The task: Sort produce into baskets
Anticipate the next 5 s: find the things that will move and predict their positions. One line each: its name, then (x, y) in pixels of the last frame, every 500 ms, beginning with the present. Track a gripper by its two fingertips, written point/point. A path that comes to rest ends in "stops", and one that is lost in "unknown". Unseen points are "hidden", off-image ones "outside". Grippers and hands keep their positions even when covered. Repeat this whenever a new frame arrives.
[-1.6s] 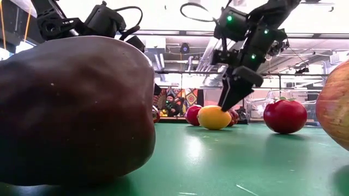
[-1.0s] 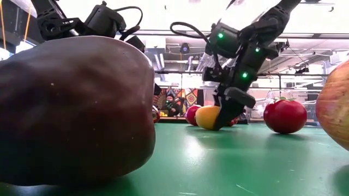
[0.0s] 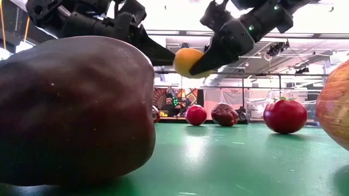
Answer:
yellow lemon: (193, 63) (189, 55) (188, 51) (189, 51) (186, 49) (166, 38) (67, 20) hidden hidden hidden hidden
robot's left gripper: (173, 55)/(174, 49) (178, 44)/(179, 36) (181, 41)/(182, 31) (187, 46)/(189, 40) (183, 45)/(183, 39) (169, 32)/(166, 26) (73, 23)/(51, 7) outside outside outside outside
robot's right gripper: (189, 72)/(187, 74) (184, 61)/(182, 65) (182, 56)/(180, 61) (183, 58)/(182, 62) (194, 51)/(191, 55) (207, 78)/(205, 78) (209, 85)/(208, 85) stops

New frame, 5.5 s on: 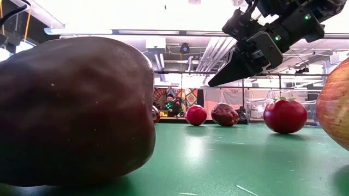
robot's left gripper: outside outside outside (26, 28)/(26, 28) (102, 16)/(102, 16) (139, 29)/(139, 29) (154, 59)/(154, 59) (156, 65)/(156, 65) (148, 55)/(148, 55) (134, 41)/(134, 41) (132, 43)/(132, 43)
robot's right gripper: (209, 85)/(209, 85) (209, 85)/(209, 85) (209, 85)/(209, 85) (203, 96)/(203, 96) (203, 89)/(203, 89) (212, 74)/(212, 73) (207, 58)/(208, 58) (191, 51)/(193, 53) (166, 73)/(173, 74) (144, 94)/(159, 95) (142, 107)/(158, 105)

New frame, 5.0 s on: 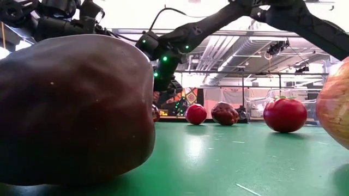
robot's left gripper: (132, 43)/(132, 43) (132, 43)/(132, 43) (131, 44)/(131, 44) (130, 51)/(130, 51) (125, 58)/(125, 58) (130, 80)/(132, 80) (133, 93)/(142, 96) (126, 100)/(136, 103) (128, 103)/(138, 104) (131, 109)/(141, 110) (131, 109)/(139, 111)
robot's right gripper: (142, 107)/(158, 105) (148, 111)/(164, 109) (144, 112)/(160, 111) (171, 108)/(172, 108) (191, 79)/(191, 79) (216, 67)/(216, 67) stops

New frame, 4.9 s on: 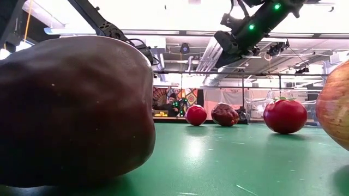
dark red apple: hidden (143, 111) (153, 89) (164, 68) (166, 65) (166, 64) (166, 63) (168, 61) (170, 58) (170, 58) (179, 56)
robot's left gripper: (131, 109)/(140, 110) (132, 102)/(139, 104) (146, 84)/(147, 82) (162, 65)/(149, 62) (163, 62)/(151, 60) (163, 62)/(151, 60) (163, 61)/(149, 59) (166, 57)/(152, 55) (167, 53)/(154, 50) (168, 54)/(154, 51) (172, 54)/(163, 52)
robot's right gripper: (216, 66)/(216, 66) (217, 68)/(217, 68) (218, 77)/(218, 77) (211, 67)/(211, 67) (203, 35)/(204, 46) (176, 43)/(185, 52) (168, 53)/(178, 59) (166, 51)/(175, 59) (167, 51)/(175, 59) (168, 52)/(176, 58) (177, 49)/(184, 57)

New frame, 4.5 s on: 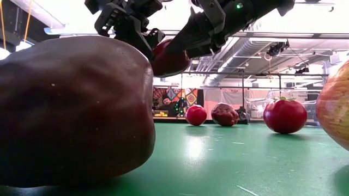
dark red apple: (170, 58) (179, 56) (189, 53) (198, 50) (231, 53) (248, 71) (258, 88) (261, 98) (260, 105) (259, 108) (258, 108)
robot's left gripper: (168, 54)/(154, 51) (172, 54)/(163, 52) (170, 47)/(161, 45) (170, 46)/(160, 43) (170, 47)/(163, 43) (171, 47)/(168, 41) (172, 43)/(170, 38) stops
robot's right gripper: (168, 52)/(176, 58) (177, 49)/(184, 57) (178, 49)/(184, 57) (197, 43)/(205, 50) (227, 48)/(239, 49) (246, 67)/(261, 68) (250, 88)/(265, 89) (256, 95)/(271, 96) (254, 104)/(269, 105) (252, 104)/(267, 106) (248, 104)/(264, 106)

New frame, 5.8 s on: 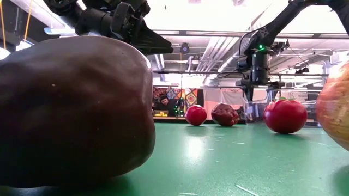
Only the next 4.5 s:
robot's right gripper: (251, 105)/(269, 106) (249, 103)/(268, 105) (240, 84)/(257, 87) (226, 71)/(240, 77) (223, 47)/(229, 61) (218, 26)/(220, 53) (214, 29)/(221, 55) (214, 28)/(222, 52) (213, 16)/(217, 42) (214, 26)/(222, 48)

